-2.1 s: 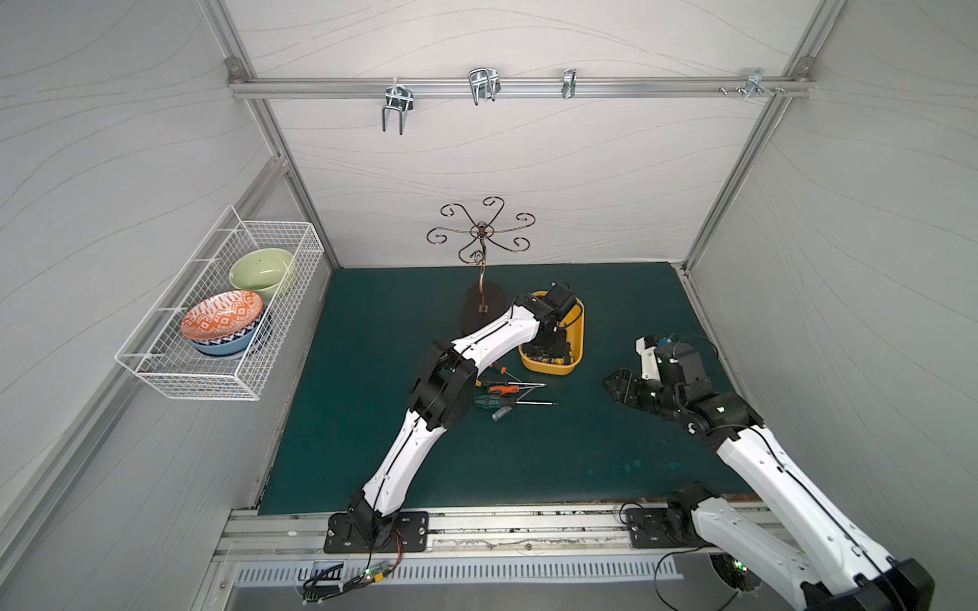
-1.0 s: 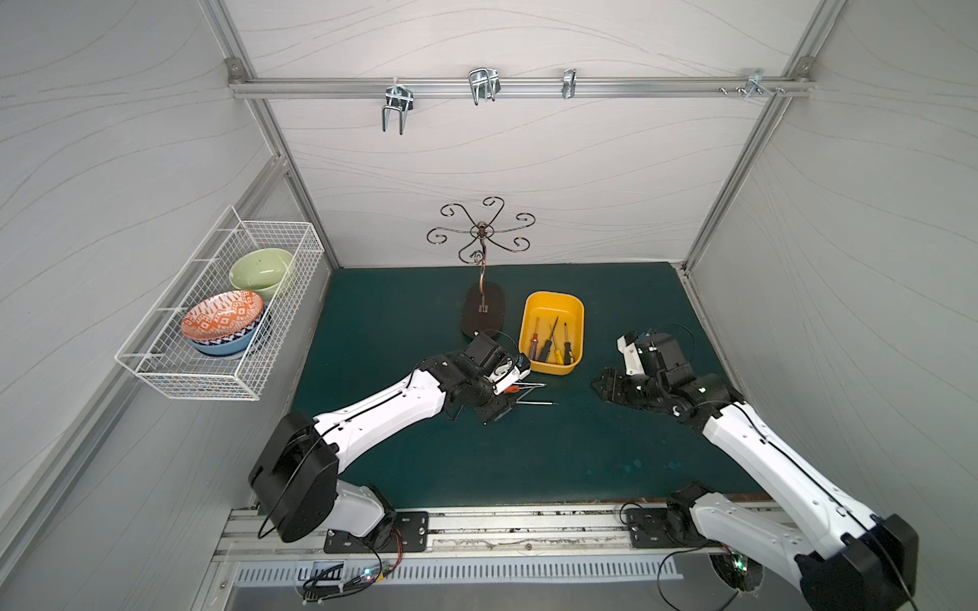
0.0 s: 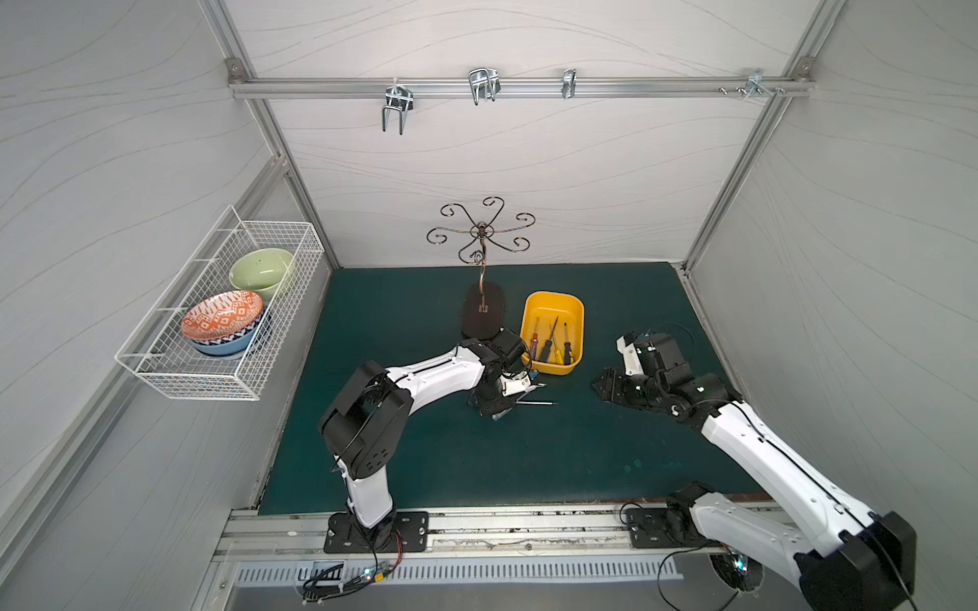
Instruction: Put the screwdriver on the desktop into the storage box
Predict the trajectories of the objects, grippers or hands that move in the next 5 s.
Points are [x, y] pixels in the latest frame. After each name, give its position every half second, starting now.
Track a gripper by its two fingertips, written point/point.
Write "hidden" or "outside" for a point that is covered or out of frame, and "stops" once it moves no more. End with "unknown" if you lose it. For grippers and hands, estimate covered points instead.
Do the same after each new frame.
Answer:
green-handled screwdriver: [506, 402] [506, 404] [506, 411] [506, 411] [506, 410] [503, 402] [503, 402] [504, 404] [509, 382] [527, 352] [540, 344]
grey-handled screwdriver: [512, 405] [512, 406] [514, 410] [515, 411] [515, 411] [513, 408] [514, 408] [516, 410] [526, 418] stops
left gripper: [491, 414]/[500, 397] [493, 415]/[498, 399] [495, 420]/[495, 407] [495, 419]/[494, 408] [495, 418]/[493, 408] [495, 413]/[489, 403] [493, 414]/[487, 405] [492, 420]/[486, 411] [498, 398]/[498, 393] [520, 362]/[531, 364] [533, 352]/[544, 354]
right gripper: [591, 380]/[599, 397] [591, 380]/[599, 397] [592, 380]/[599, 397] [593, 380]/[601, 397] [594, 380]/[602, 397] [594, 380]/[602, 397] [595, 380]/[602, 397] [596, 381]/[604, 397] [600, 381]/[607, 398] [608, 380]/[615, 397] [611, 379]/[619, 396]

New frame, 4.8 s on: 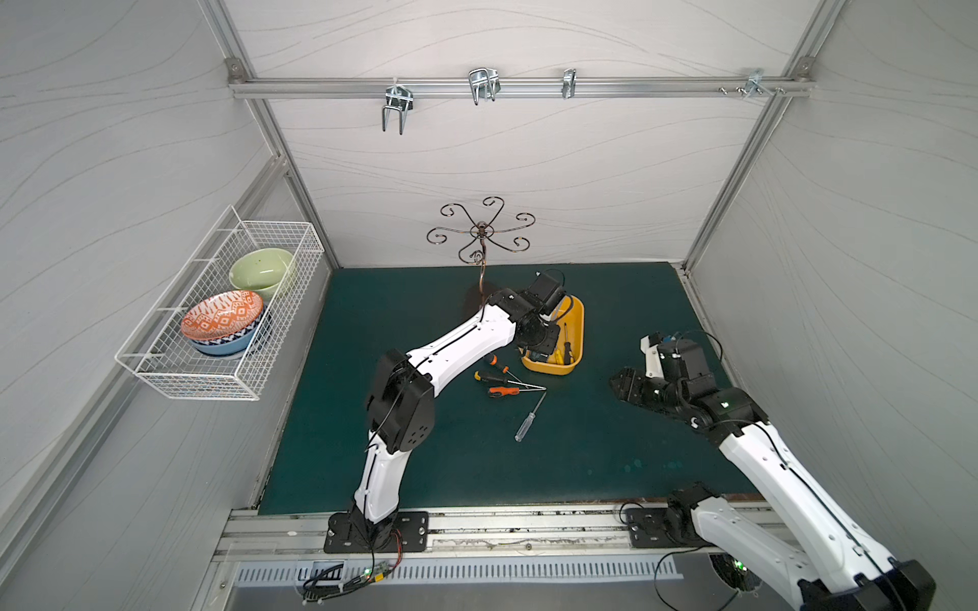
grey-handled screwdriver: [529, 420] [529, 420] [529, 420] [529, 420] [529, 420] [529, 420] [529, 420] [529, 420] [556, 428] [573, 367] [563, 347]
left gripper: [533, 353]/[544, 354] [532, 351]/[545, 352] [528, 350]/[547, 351] [498, 347]/[518, 349] [465, 366]/[484, 369] [427, 396]/[447, 398] [422, 402]/[442, 403] [423, 402]/[443, 403] [430, 402]/[450, 402] [440, 402]/[459, 400] [447, 406]/[465, 403]
right gripper: [611, 379]/[619, 396] [611, 379]/[619, 396] [610, 380]/[617, 397] [585, 401]/[590, 420] [549, 425]/[555, 442] [516, 429]/[539, 435] [516, 427]/[534, 431] [520, 427]/[532, 429] [550, 437]/[561, 438] [565, 375]/[576, 376] [556, 352]/[567, 353]

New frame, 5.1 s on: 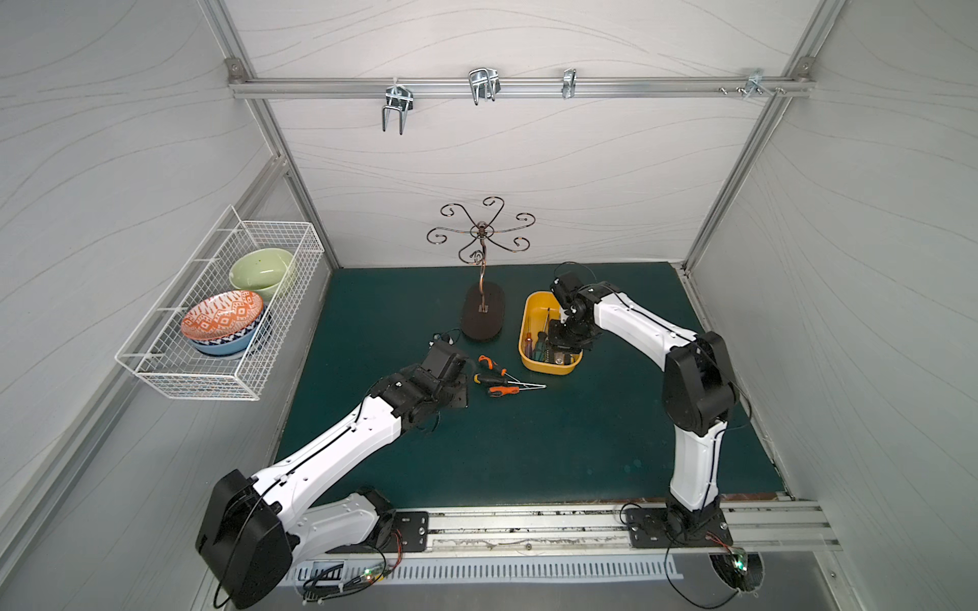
orange-handled screwdriver: [512, 391] [512, 391] [512, 391] [512, 391] [512, 391] [514, 390] [516, 390] [518, 391] [518, 401] [524, 398] [539, 357]
left gripper: [448, 406]/[466, 403] [454, 405]/[471, 402] [480, 411]/[492, 396] [487, 412]/[501, 396] [493, 405]/[503, 389] [497, 403]/[505, 388] [503, 403]/[505, 389] [507, 405]/[502, 394] [506, 419]/[499, 409] [512, 413]/[507, 407] [531, 365]/[537, 364]
right gripper: [555, 350]/[565, 351] [553, 351]/[569, 353] [578, 350]/[585, 365] [599, 382]/[608, 400] [601, 386]/[610, 405] [602, 388]/[611, 406] [602, 388]/[611, 406] [602, 388]/[611, 406] [602, 387]/[611, 405] [603, 385]/[613, 404] [610, 386]/[619, 406]

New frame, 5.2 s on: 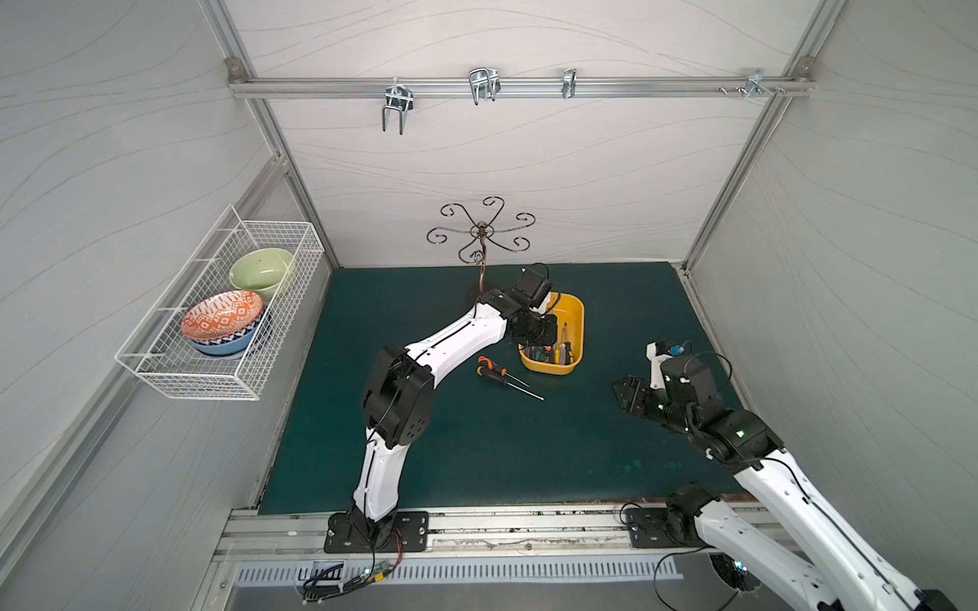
left gripper: [538, 345]/[549, 347] [547, 350]/[558, 352] [546, 353]/[561, 355] [522, 368]/[538, 366] [489, 397]/[502, 383] [487, 392]/[500, 375] [491, 390]/[500, 375] [496, 391]/[499, 379] [497, 404]/[495, 393] [495, 406]/[496, 398] [504, 380]/[513, 385]

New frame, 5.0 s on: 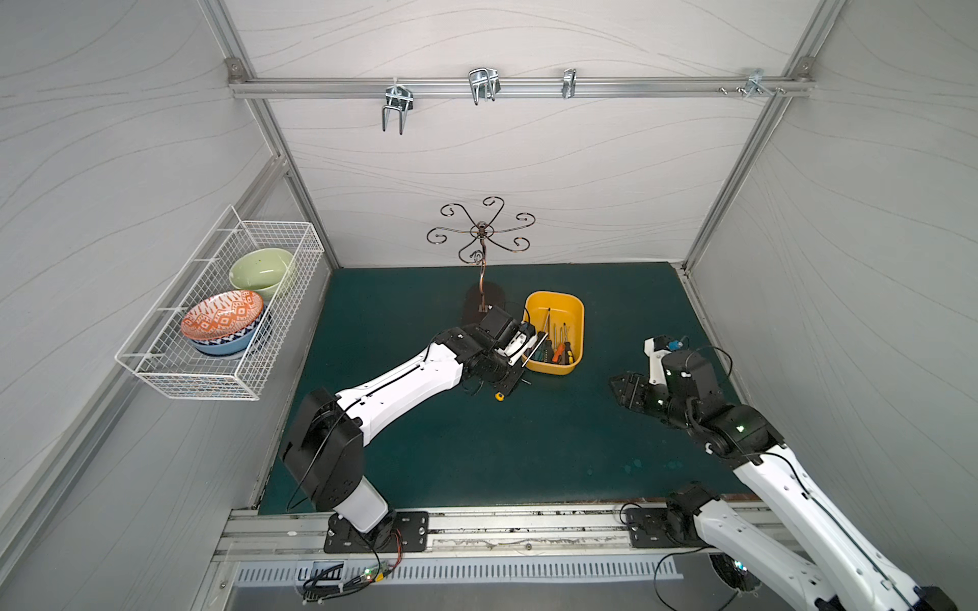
black screwdriver with yellow cap: [516, 373] [542, 346] [556, 338] [554, 341] stops
left gripper: [504, 380]/[513, 385] [536, 354]/[546, 355] [550, 344]/[562, 344] [529, 361]/[542, 356] [508, 378]/[522, 368] [487, 388]/[501, 377] [484, 379]/[496, 367] [485, 375]/[495, 363] [487, 374]/[493, 363] [487, 377]/[489, 366] [481, 387]/[480, 377]

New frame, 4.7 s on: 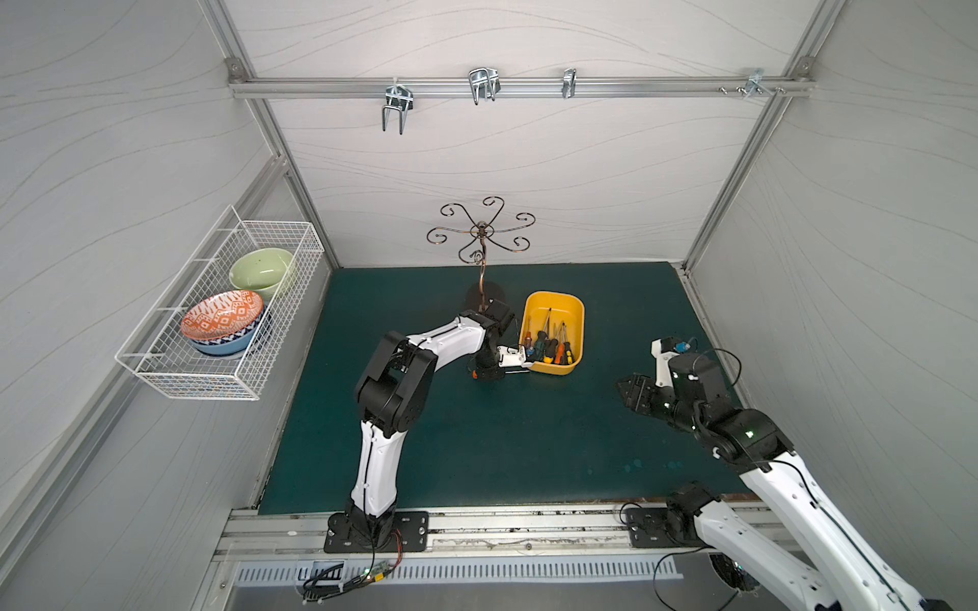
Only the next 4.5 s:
small orange-and-black screwdriver: [495, 373] [495, 376] [522, 347] [538, 331] [537, 332] [530, 342] stops
left gripper: [487, 379]/[487, 368] [486, 381]/[487, 374] [517, 351]/[524, 350] [533, 336]/[544, 336] [533, 335]/[544, 335] [525, 337]/[543, 337] [459, 346]/[482, 346] [359, 364]/[424, 360] stops
right gripper: [619, 382]/[628, 403] [620, 382]/[630, 403] [620, 382]/[630, 403] [620, 382]/[630, 403] [620, 382]/[630, 403] [622, 380]/[631, 402] [645, 360]/[655, 377] [644, 355]/[649, 372] [616, 365]/[621, 383] [619, 358]/[624, 376]

